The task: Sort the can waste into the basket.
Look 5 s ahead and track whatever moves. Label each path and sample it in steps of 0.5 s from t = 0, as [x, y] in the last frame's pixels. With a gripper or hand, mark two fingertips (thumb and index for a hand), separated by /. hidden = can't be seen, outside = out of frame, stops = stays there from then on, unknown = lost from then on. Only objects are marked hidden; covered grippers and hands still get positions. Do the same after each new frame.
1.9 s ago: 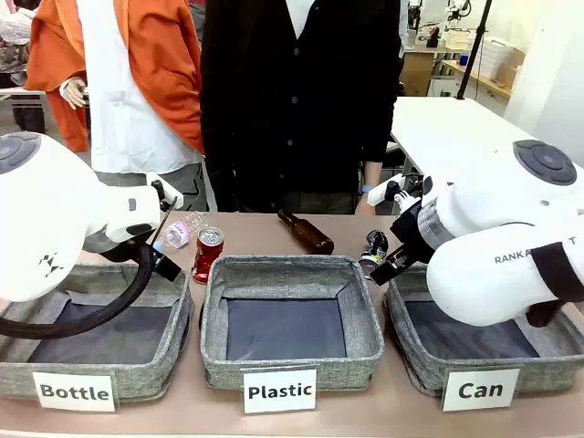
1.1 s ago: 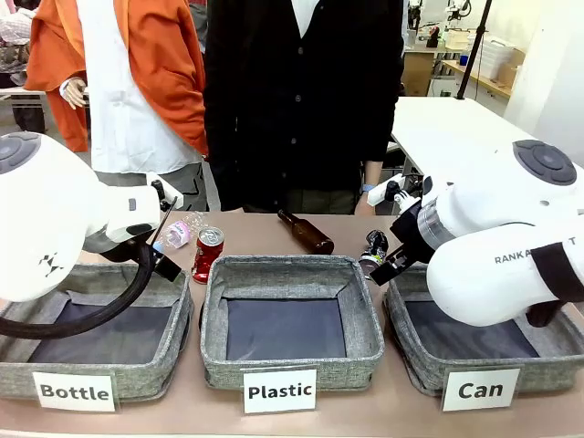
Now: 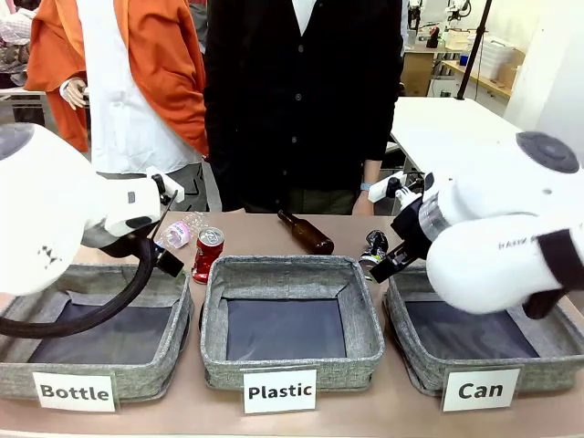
small plastic bottle with blue cap: [179, 234] [179, 234] [179, 234] [179, 234] [179, 234] [217, 215] [255, 196] [281, 205] [282, 262] [303, 302] [310, 323]
hand on the left: [244, 216]/[236, 227] [245, 216]/[237, 227] [243, 216]/[236, 227] [247, 214]/[239, 224] [224, 194]/[211, 211] [236, 188]/[239, 202] [248, 183]/[266, 193] [274, 188]/[297, 200] [279, 217]/[276, 250] [290, 196]/[292, 215] [276, 199]/[276, 210]
hand on the right: [352, 218]/[360, 229] [353, 218]/[360, 229] [352, 218]/[360, 229] [352, 218]/[360, 229] [350, 218]/[358, 229] [350, 217]/[357, 228] [349, 216]/[357, 227] [349, 215]/[356, 226] [353, 214]/[360, 224] [359, 215]/[366, 226] [372, 204]/[378, 217]
robot's left gripper: [178, 275]/[146, 254] [118, 246]/[100, 239] outside outside outside stops
robot's right gripper: [403, 255]/[373, 276] [451, 229]/[421, 221] [575, 219]/[570, 174] outside outside [510, 230]/[477, 197] [436, 239]/[392, 227] [440, 240]/[395, 228] [437, 226]/[396, 210] [494, 242]/[456, 216] [421, 239]/[384, 221]

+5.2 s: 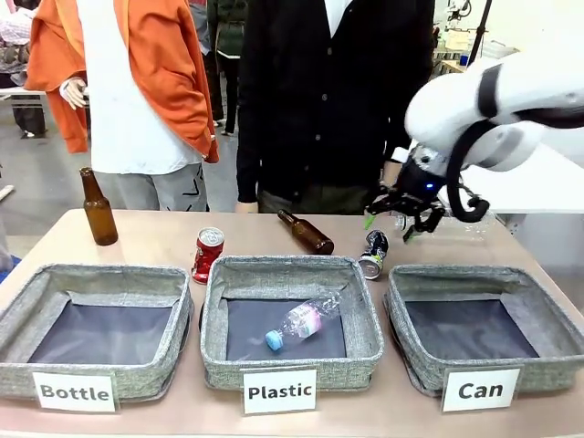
large clear plastic bottle: [446, 224] [446, 224] [446, 224] [446, 224] [446, 224] [446, 224] [446, 224] [434, 224] [379, 206] [325, 205] [307, 246]
crushed black Pepsi can: [373, 254] [373, 254] [373, 254] [373, 252] [374, 242] [374, 233] [435, 244] [482, 278] [503, 271] [517, 261] [520, 267]
hand on the left: [256, 216]/[250, 227] [254, 217]/[246, 228] [224, 218]/[215, 229] outside outside outside [253, 218]/[244, 228] [253, 218]/[244, 229] [250, 217]/[241, 228] [245, 216]/[237, 227] [241, 215]/[234, 226]
hand on the right: [381, 193]/[386, 207] outside [342, 212]/[350, 223] [350, 212]/[358, 223] [385, 205]/[395, 216] [420, 197]/[432, 208] [423, 196]/[447, 218] [413, 209]/[440, 233] [383, 203]/[380, 222] [354, 205]/[324, 220] [352, 233]/[326, 248]
robot's right gripper: [401, 242]/[363, 228] [387, 250]/[349, 241] [388, 259]/[352, 251] [373, 261]/[361, 259] [368, 261]/[367, 260] [366, 243]/[366, 243] [390, 245]/[390, 245] [469, 324]/[469, 324] [460, 313]/[460, 313] [508, 287]/[508, 287] [499, 286]/[503, 293]

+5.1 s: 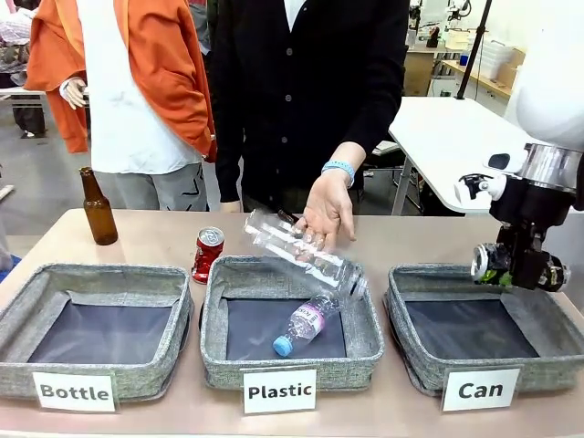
small plastic bottle with blue cap: [309, 321] [318, 320] [331, 311] stops
large clear plastic bottle: [304, 255] [279, 333] [287, 339] stops
crushed black Pepsi can: [520, 268] [507, 298] [481, 348] stops
hand on the left: [240, 214]/[234, 225] [240, 216]/[232, 227] [237, 219]/[229, 229] outside outside outside outside outside [203, 193]/[202, 202] [118, 181]/[77, 162] [118, 217]/[95, 224]
hand on the right: [352, 239]/[327, 254] [345, 223]/[323, 236] [334, 200]/[328, 192] [333, 205]/[331, 204] [331, 210]/[335, 216] [331, 214]/[338, 224] [332, 215]/[340, 225] [337, 216]/[345, 227] [342, 218]/[349, 229] stops
robot's left gripper: outside outside outside outside outside outside outside outside [85, 139]/[59, 142] [86, 143]/[61, 145] [2, 109]/outside
robot's right gripper: [499, 282]/[506, 293] [498, 280]/[508, 297] [488, 272]/[490, 282] [515, 230]/[515, 197] [513, 226]/[514, 187] stops

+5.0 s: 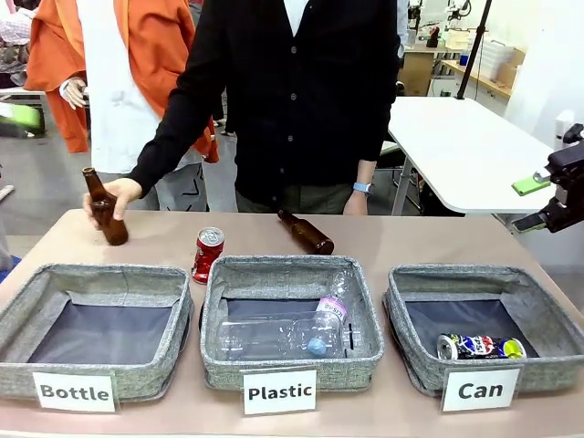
brown glass bottle: [106, 209] [144, 203] [135, 241] [118, 305] [128, 329] stops
hand on the left: [118, 217]/[95, 224] [148, 196]/[128, 215] [139, 226]/[119, 255] [143, 281]/[98, 308] [160, 293]/[119, 315] [188, 241]/[166, 252] outside outside outside outside outside
hand on the right: [344, 218]/[351, 229] [343, 218]/[350, 229] [343, 217]/[351, 227] [345, 213]/[351, 223] [343, 213]/[349, 222] [338, 216]/[345, 226] [330, 217]/[337, 227] [329, 216]/[336, 227] [336, 219]/[343, 229] [341, 218]/[347, 229] [327, 200]/[332, 212]
robot's left gripper: [2, 109]/outside outside outside outside outside outside outside [121, 181]/[104, 169] [164, 217]/[151, 197] [160, 214]/[149, 195] [174, 238]/[182, 213]

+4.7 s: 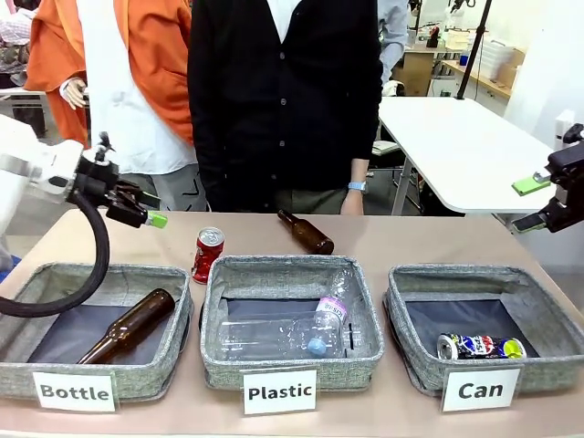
crushed red can: [207, 255] [207, 255] [207, 255] [207, 255] [209, 254] [207, 248] [195, 220] [149, 230] [123, 249] hidden hidden
brown glass bottle: [308, 234] [308, 234] [305, 234] [303, 234] [308, 194] [311, 162] [308, 162] [305, 163] [222, 212] [127, 279] [95, 314]
hand on the left: outside outside outside outside outside [256, 202]/[249, 217] [316, 146]/[318, 181] [315, 150]/[317, 187] [239, 195]/[208, 222] [147, 270]/[112, 275] [116, 302]/[78, 303]
hand on the right: [341, 216]/[349, 227] [318, 189]/[321, 203] [306, 209]/[307, 223] [294, 228]/[293, 244] [306, 184]/[296, 204] [316, 150]/[299, 173] [318, 156]/[297, 177] [318, 159]/[298, 181] [327, 193]/[324, 188] [349, 206]/[352, 206] [357, 212]/[363, 215]
robot's left gripper: [167, 225]/[163, 204] [176, 248]/[190, 222] [187, 266]/[202, 243] [205, 269]/[220, 248] [218, 269]/[226, 258] [221, 263]/[223, 260] [204, 233]/[209, 225] [153, 248]/[163, 239] [124, 265]/[136, 252] outside outside

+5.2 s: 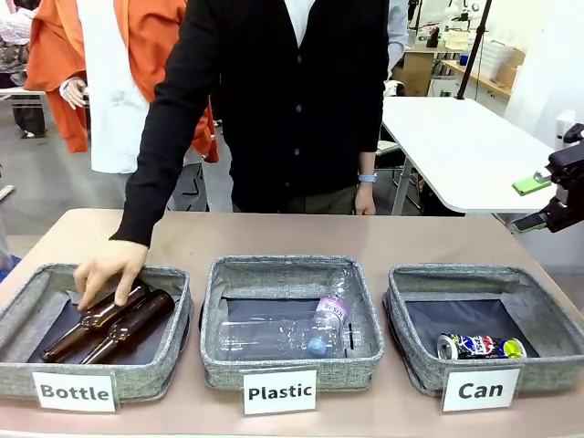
crushed red can: hidden hidden [331, 188] [426, 229] [468, 266] [465, 287] [466, 313] [464, 318] stops
hand on the left: [120, 303]/[81, 308] outside outside outside outside outside outside outside [255, 217]/[245, 228] stops
hand on the right: [357, 213]/[362, 216] [346, 213]/[352, 220] [334, 214]/[342, 224] [329, 216]/[337, 226] [330, 216]/[337, 226] [338, 216]/[345, 226] [349, 215]/[356, 225] [359, 216]/[366, 227] [356, 217]/[363, 228] stops
robot's left gripper: outside [59, 249]/[80, 238] [297, 216]/[306, 208] [452, 248]/[452, 239] [479, 280]/[479, 271] [466, 288]/[471, 263] [462, 267]/[466, 243] [375, 211]/[381, 206] [166, 201]/[184, 212] [71, 193]/[94, 211] [94, 198]/[117, 215]
robot's right gripper: [516, 227]/[516, 190] [516, 227]/[516, 190] [519, 226]/[519, 189] outside outside outside outside outside [518, 239]/[529, 204] [462, 247]/[468, 211] [471, 251]/[478, 216]

